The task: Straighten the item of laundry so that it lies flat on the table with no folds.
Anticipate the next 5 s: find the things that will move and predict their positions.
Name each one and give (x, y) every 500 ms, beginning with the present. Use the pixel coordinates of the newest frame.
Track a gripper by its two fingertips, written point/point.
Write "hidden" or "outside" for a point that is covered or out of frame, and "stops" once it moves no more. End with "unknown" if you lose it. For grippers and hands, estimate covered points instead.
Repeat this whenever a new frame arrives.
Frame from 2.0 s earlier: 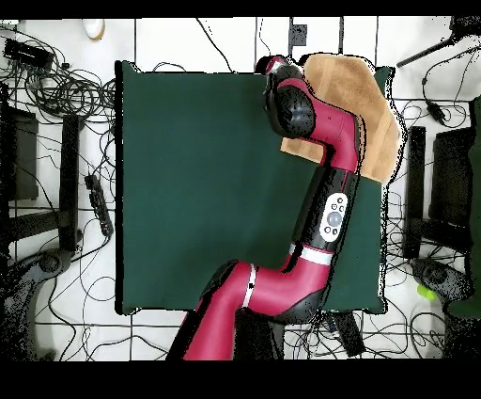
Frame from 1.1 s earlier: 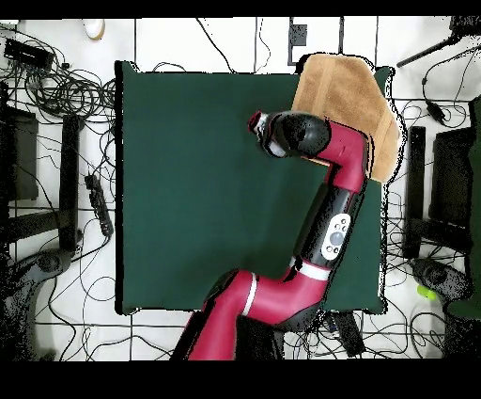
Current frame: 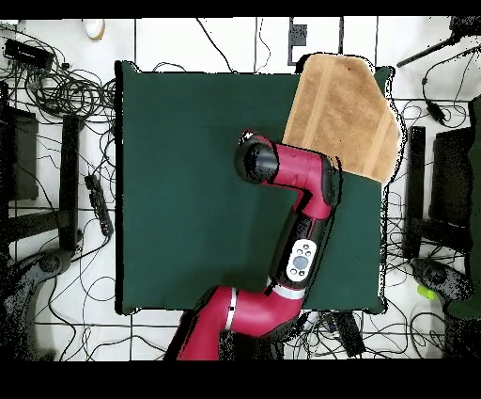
gripper: (255, 136)/(268, 142) (272, 144)/(285, 150) (274, 146)/(288, 151) (256, 160)/(269, 164) (248, 159)/(261, 164) (259, 118)/(272, 121) (269, 104)/(282, 106) (263, 118)/(276, 119) (275, 145)/(288, 146) (290, 168)/(303, 169) (284, 160)/(297, 162)

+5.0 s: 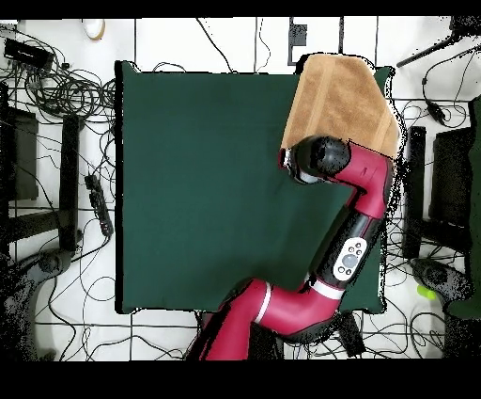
gripper: (284, 160)/(297, 162) (284, 157)/(297, 160) (284, 156)/(297, 159) (275, 152)/(289, 154) (260, 131)/(275, 132) (280, 93)/(295, 95) (280, 93)/(294, 95) (273, 106)/(287, 108) (277, 105)/(290, 108) (280, 101)/(294, 104) (284, 92)/(299, 95)

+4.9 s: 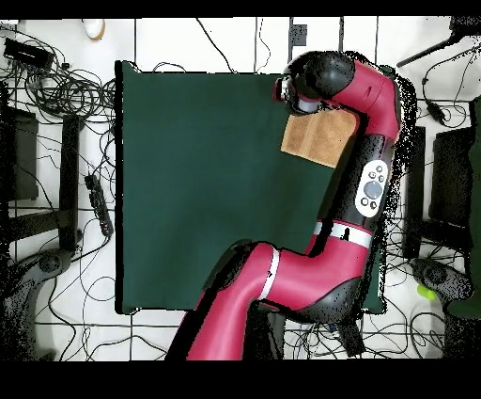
gripper: (282, 97)/(296, 100) (287, 85)/(301, 88) (288, 90)/(301, 93) (289, 93)/(303, 96) (295, 91)/(307, 96) (297, 87)/(308, 92) (307, 87)/(307, 87) (307, 84)/(307, 84) (305, 80)/(305, 80) (304, 82)/(304, 82) (300, 88)/(300, 88)

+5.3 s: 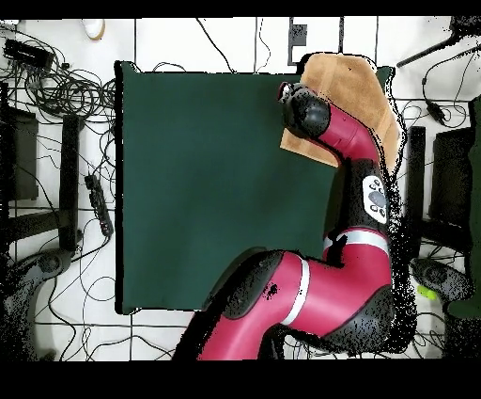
gripper: (297, 89)/(297, 89) (290, 91)/(290, 91) (276, 89)/(276, 89) (272, 97)/(273, 98) (271, 92)/(281, 101) (277, 87)/(286, 97) (319, 61)/(323, 74) (349, 51)/(354, 65) (321, 51)/(326, 64) (308, 53)/(314, 66) (297, 54)/(304, 66)

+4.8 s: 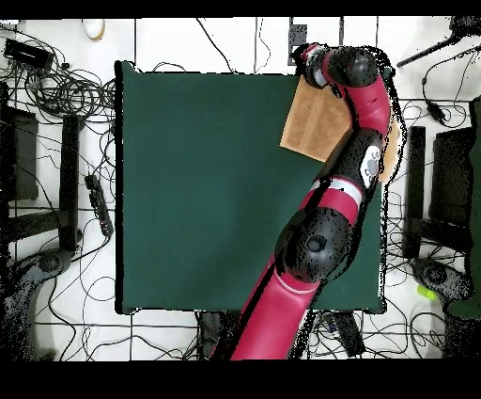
gripper: (304, 53)/(310, 66) (285, 54)/(293, 66) (244, 64)/(253, 76) (268, 70)/(278, 82) (337, 73)/(344, 86) (323, 75)/(330, 87) (297, 67)/(305, 78) (293, 70)/(302, 81) (295, 72)/(304, 83) (308, 76)/(308, 76) (297, 76)/(297, 76)

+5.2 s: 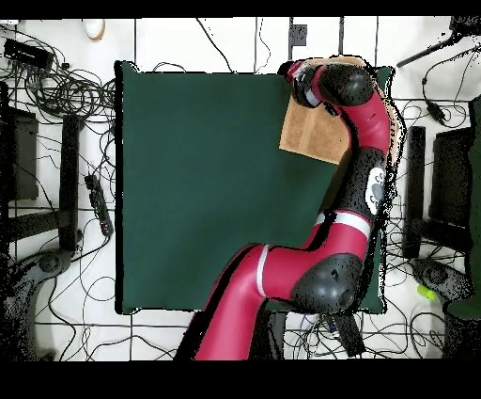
gripper: (289, 79)/(289, 79) (297, 79)/(297, 79) (314, 83)/(314, 83) (324, 85)/(324, 85) (370, 103)/(370, 103) (369, 98)/(369, 98) (359, 88)/(369, 96) (359, 88)/(369, 96) (361, 86)/(370, 95) (362, 83)/(371, 93) (366, 74)/(376, 83)

